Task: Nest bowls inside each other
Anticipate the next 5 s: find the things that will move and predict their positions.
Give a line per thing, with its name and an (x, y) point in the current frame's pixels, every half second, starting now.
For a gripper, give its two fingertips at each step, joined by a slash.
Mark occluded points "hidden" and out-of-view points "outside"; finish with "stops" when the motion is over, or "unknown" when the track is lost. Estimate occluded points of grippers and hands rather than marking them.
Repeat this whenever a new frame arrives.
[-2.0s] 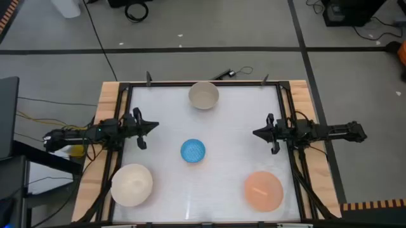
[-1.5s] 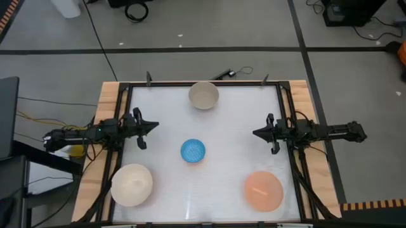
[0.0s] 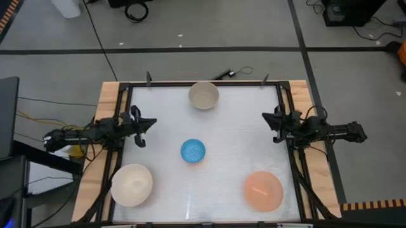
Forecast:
orange bowl: (263, 191) (263, 191) (263, 191) (263, 191) (263, 191) (263, 192) (262, 195) (261, 198) (261, 198) (262, 200) (263, 206)
robot's left gripper: (157, 120)/(157, 120) (156, 113)/(156, 114) (164, 109)/(167, 113) (172, 122)/(173, 127) (173, 132)/(173, 137) (177, 140)/(177, 146) (180, 144)/(180, 149) (181, 141)/(181, 146) stops
robot's right gripper: (262, 114)/(262, 113) (255, 111)/(255, 110) (239, 104)/(243, 101) (211, 122)/(213, 116) (234, 146)/(236, 139) (258, 165)/(259, 158) (269, 173)/(271, 165) (262, 175)/(264, 168) (261, 171)/(262, 169) (259, 170)/(261, 164) (264, 185)/(266, 175)

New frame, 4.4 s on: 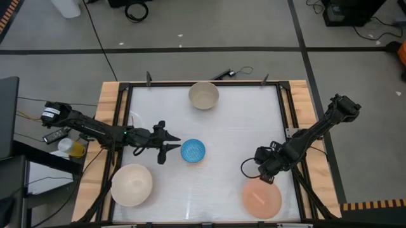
orange bowl: (261, 198) (263, 206) (262, 205) (261, 204) (246, 197) (209, 147) (209, 129) (205, 124) (201, 125) (197, 128) (166, 157)
robot's left gripper: (181, 140)/(181, 145) (181, 140)/(181, 145) (181, 139)/(181, 145) (180, 139)/(180, 144) (181, 140)/(181, 145) (184, 135)/(186, 143) (187, 123)/(193, 133) (189, 123)/(194, 133) (185, 117)/(190, 124) (181, 120)/(181, 120) (162, 136)/(162, 136)
robot's right gripper: (263, 168)/(265, 163) (262, 183)/(265, 174) (268, 181)/(270, 172) (267, 191)/(269, 182) (243, 178)/(243, 178) (219, 131)/(219, 131) (222, 115)/(222, 115) (219, 110)/(220, 110) (215, 114)/(216, 113) (214, 124)/(219, 119) (224, 140)/(229, 129)

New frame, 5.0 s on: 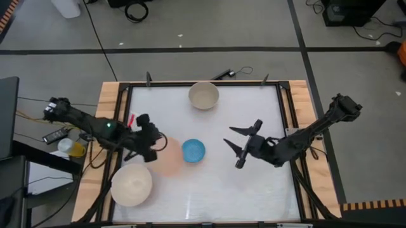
orange bowl: (166, 157) (152, 169) (137, 181) (134, 181) (133, 177) (134, 178) stops
robot's left gripper: (162, 136)/(162, 136) (136, 165)/(136, 165) (131, 168)/(131, 169) (125, 169)/(127, 176) (121, 167)/(125, 174) (125, 162)/(130, 168) (123, 164)/(128, 172) (124, 155)/(130, 163) (129, 152)/(134, 159) (127, 143)/(133, 151) (144, 130)/(150, 137)
robot's right gripper: (224, 140)/(229, 129) (218, 141)/(223, 131) (217, 135)/(222, 125) (212, 121)/(218, 114) (214, 112)/(221, 107) (215, 110)/(221, 106) (215, 111)/(221, 106) (215, 111)/(221, 107) (215, 112)/(221, 107) (217, 105)/(224, 101) (221, 93)/(228, 91)

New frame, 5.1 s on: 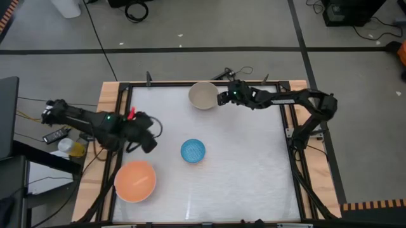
taupe bowl: (204, 96) (201, 95) (200, 100) (197, 110) (191, 118) (188, 121) (167, 132) (147, 153) (134, 179) (133, 183) (133, 183)
robot's left gripper: (149, 127)/(154, 134) (154, 114)/(160, 122) (158, 113)/(164, 120) (164, 112)/(170, 120) (175, 114)/(180, 122) (176, 115)/(178, 118) (154, 123)/(155, 123) (136, 150)/(136, 150) (132, 167)/(132, 167) (133, 164)/(134, 170) (122, 156)/(125, 165)
robot's right gripper: (221, 94)/(227, 93) (210, 96)/(216, 95) (209, 101)/(212, 100) (205, 108)/(205, 108) (200, 108)/(200, 108) (199, 111)/(200, 110) (197, 122)/(202, 114) (196, 142)/(199, 129) (197, 140)/(200, 127) (199, 137)/(204, 126) (199, 137)/(204, 128)

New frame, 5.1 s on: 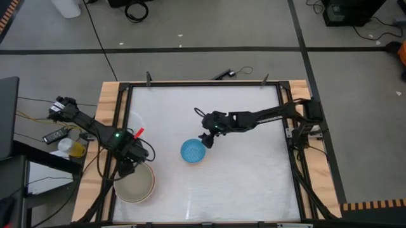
small blue bowl: (193, 151) (191, 155) (191, 155) (192, 152) (194, 150) (192, 144) (184, 141) (172, 142) (150, 163) (136, 180) (133, 183)
robot's left gripper: (121, 155)/(123, 164) (121, 154)/(124, 163) (147, 148)/(150, 158) (162, 141)/(165, 150) (173, 138)/(177, 146) (182, 127)/(185, 136) (184, 123)/(187, 129) (174, 125)/(174, 125) (144, 146)/(145, 147) (137, 170)/(137, 171) (135, 169)/(136, 174)
robot's right gripper: (199, 137)/(204, 127) (197, 144)/(200, 138) (196, 150)/(198, 141) (199, 151)/(203, 141) (197, 147)/(198, 147) (197, 130)/(197, 129) (196, 127)/(197, 126) (189, 146)/(193, 139) (202, 143)/(207, 134) stops

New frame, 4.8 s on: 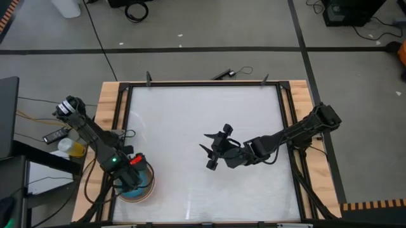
robot's left gripper: (135, 169)/(135, 171) (137, 161)/(138, 168) (181, 145)/(182, 149) (181, 117)/(181, 119) (160, 120)/(160, 122) (160, 126)/(160, 128) stops
robot's right gripper: (200, 144)/(205, 135) (200, 147)/(204, 137) (217, 146)/(218, 139) (241, 134)/(241, 133) (253, 128)/(253, 128) (251, 132)/(251, 131) (251, 134)/(251, 134) (252, 132)/(252, 132) (257, 129)/(257, 129) (256, 126)/(256, 126) (256, 126)/(256, 126)

